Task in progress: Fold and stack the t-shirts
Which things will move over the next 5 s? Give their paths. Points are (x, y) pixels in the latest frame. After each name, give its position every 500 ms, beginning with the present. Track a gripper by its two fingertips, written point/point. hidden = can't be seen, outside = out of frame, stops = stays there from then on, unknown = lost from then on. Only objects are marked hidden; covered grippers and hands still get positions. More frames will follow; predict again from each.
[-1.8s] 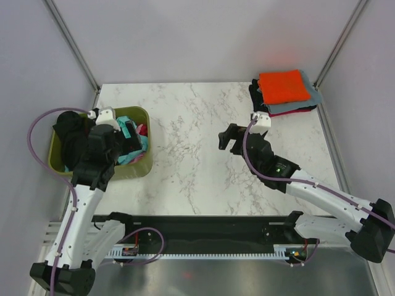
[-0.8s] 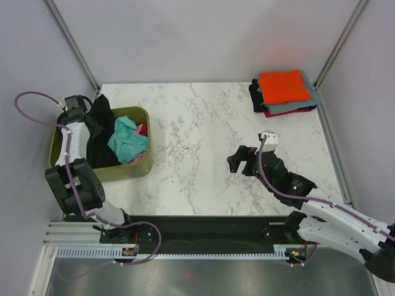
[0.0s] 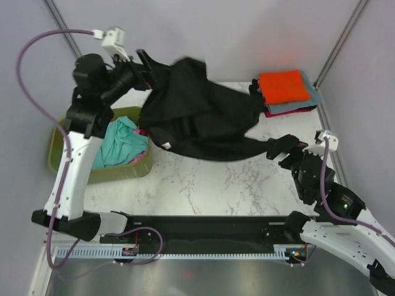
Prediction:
black t-shirt: (201, 115) (220, 175) (220, 178) stops
olive green bin: (101, 143) (101, 143) (101, 143) (102, 135) (105, 121) (105, 119) (106, 117) (102, 112) (95, 110) stops
teal t-shirt: (115, 147) (109, 150) (104, 148) (104, 136) (110, 120) (111, 116) (111, 116) (106, 114) (99, 111) stops
pink t-shirt: (137, 148) (137, 148) hidden hidden (115, 112) (109, 110) (109, 108) (103, 106) (99, 105) stops
crimson t-shirt: (114, 135) (114, 135) (107, 135) (97, 131) (90, 124) (88, 125) (90, 123) (89, 120) (84, 118) stops
robot's left gripper: (156, 68)/(174, 68) (151, 132)/(171, 128) (134, 151)/(156, 153) (149, 156)/(149, 157) (140, 104)/(155, 102) (135, 74)/(155, 67) (154, 90)/(175, 91) (149, 111)/(166, 112) (149, 109)/(168, 111) (189, 152)/(205, 162) (210, 164)/(224, 175)
robot's right gripper: (269, 138)/(291, 145) (264, 145)/(286, 149) (230, 168)/(250, 167) (230, 169)/(251, 168) (233, 168)/(253, 166) (233, 171)/(253, 170) (230, 173)/(249, 171) (231, 174)/(251, 172) (233, 173)/(254, 173) (251, 161)/(271, 168) (258, 160)/(278, 168)

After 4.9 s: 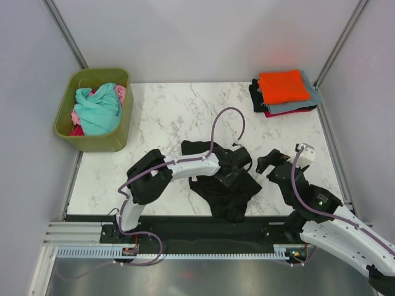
black t-shirt: (220, 178) (220, 178) (220, 178) (220, 178) (220, 178) (220, 178) (219, 177) (217, 176) (216, 177) (214, 175) (214, 165)
robot's left gripper: (208, 167)/(222, 178) (209, 158)/(223, 168) (214, 159)/(220, 163) (213, 158)/(222, 166) (212, 158)/(218, 164) (215, 156)/(215, 156) (204, 135)/(204, 135) (175, 130)/(175, 130) (166, 137)/(166, 137) (161, 136)/(161, 136) (142, 127)/(142, 127)
robot's right gripper: (259, 159)/(278, 166) (256, 161)/(275, 169) (253, 162)/(273, 169) (254, 164)/(274, 171) (254, 164)/(274, 171) (251, 166)/(271, 171) (243, 168)/(263, 171) (225, 181)/(241, 178) (224, 183)/(231, 182) (234, 176)/(234, 176) (294, 128)/(294, 128)

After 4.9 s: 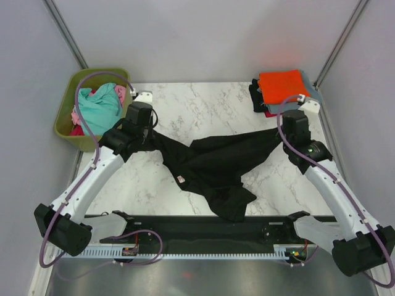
black t-shirt: (214, 166) (211, 161) (208, 156) (212, 164) (215, 168) (215, 168) (215, 168) (216, 167) (204, 148) (202, 148) (221, 159)
robot's left gripper: (145, 128)/(145, 128) (141, 125)/(141, 125) (131, 101)/(131, 101) (150, 157)/(150, 157) (153, 162)/(153, 162) (153, 161)/(153, 161) (152, 160)/(152, 160) (150, 157)/(150, 157) (135, 112)/(135, 112) (100, 107)/(100, 107) (118, 92)/(118, 92)
robot's right gripper: (286, 128)/(286, 128) (294, 131)/(294, 131) (311, 118)/(311, 118) (278, 148)/(293, 159) (214, 128)/(229, 129) (203, 122)/(217, 120) (211, 125)/(211, 125) (225, 125)/(225, 125) (273, 98)/(273, 98) (337, 97)/(337, 97) (330, 80)/(330, 80)

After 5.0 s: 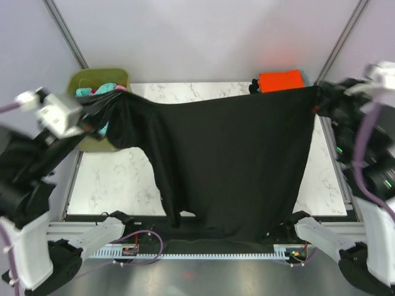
black t-shirt: (222, 160) (224, 171) (225, 173) (225, 173) (225, 173) (225, 173) (224, 172) (223, 171) (223, 171) (219, 163) (206, 149)
robot's left gripper: (125, 87)/(125, 87) (170, 91)/(185, 102) (164, 93)/(180, 100) (189, 130)/(202, 137) (197, 125)/(206, 134) (197, 121)/(204, 128) (197, 117)/(197, 117) (153, 90)/(169, 98) (166, 126)/(184, 126) (167, 130)/(183, 127) (149, 119)/(164, 113)
robot's right gripper: (321, 79)/(321, 79) (271, 110)/(292, 112) (261, 117)/(281, 121) (245, 143)/(265, 146) (245, 148)/(264, 150) (245, 147)/(264, 149) (244, 148)/(263, 150) (244, 150)/(263, 152) (249, 142)/(268, 146) (241, 133)/(259, 135) (223, 116)/(240, 117)

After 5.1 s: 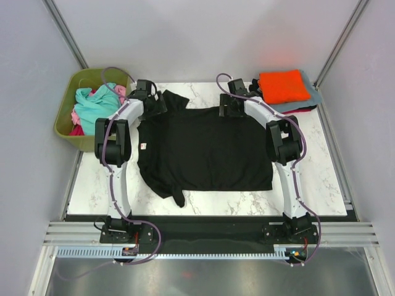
robot's left gripper: (150, 118)/(166, 113) (153, 141)/(173, 137) (159, 195)/(177, 191) (152, 203)/(166, 197) (164, 192)/(164, 192) (151, 188)/(164, 182) (156, 205)/(168, 201) (167, 197)/(167, 197) (161, 182)/(161, 182) (158, 184)/(158, 184) (157, 184)/(157, 184)
robot's right gripper: (223, 116)/(240, 117) (219, 115)/(237, 114) (230, 154)/(249, 154) (230, 154)/(248, 154) (228, 159)/(247, 158) (230, 160)/(249, 160) (231, 163)/(249, 162) (240, 165)/(259, 166) (256, 176)/(272, 185) (259, 180)/(273, 190) (267, 185)/(268, 185)

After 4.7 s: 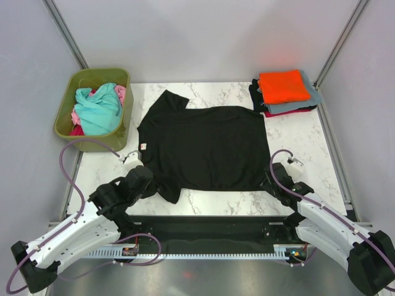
black t-shirt: (204, 147) (204, 146) (204, 145) (204, 140) (203, 136) stops
robot's left gripper: (157, 184)/(157, 184) (157, 184)/(157, 184) (157, 176)/(157, 176) (155, 152)/(155, 152) (158, 140)/(158, 140) (156, 134)/(158, 134) (144, 127)/(155, 124) (147, 163)/(155, 158) (133, 165)/(140, 158) stops
robot's right gripper: (263, 182)/(271, 188) (268, 183)/(268, 183) (273, 176)/(273, 176) (269, 152)/(269, 152) (268, 141)/(268, 141) (266, 139)/(266, 139) (249, 118)/(267, 127) (183, 135)/(199, 134) (165, 149)/(180, 147) (166, 157)/(179, 155) (171, 156)/(178, 155)

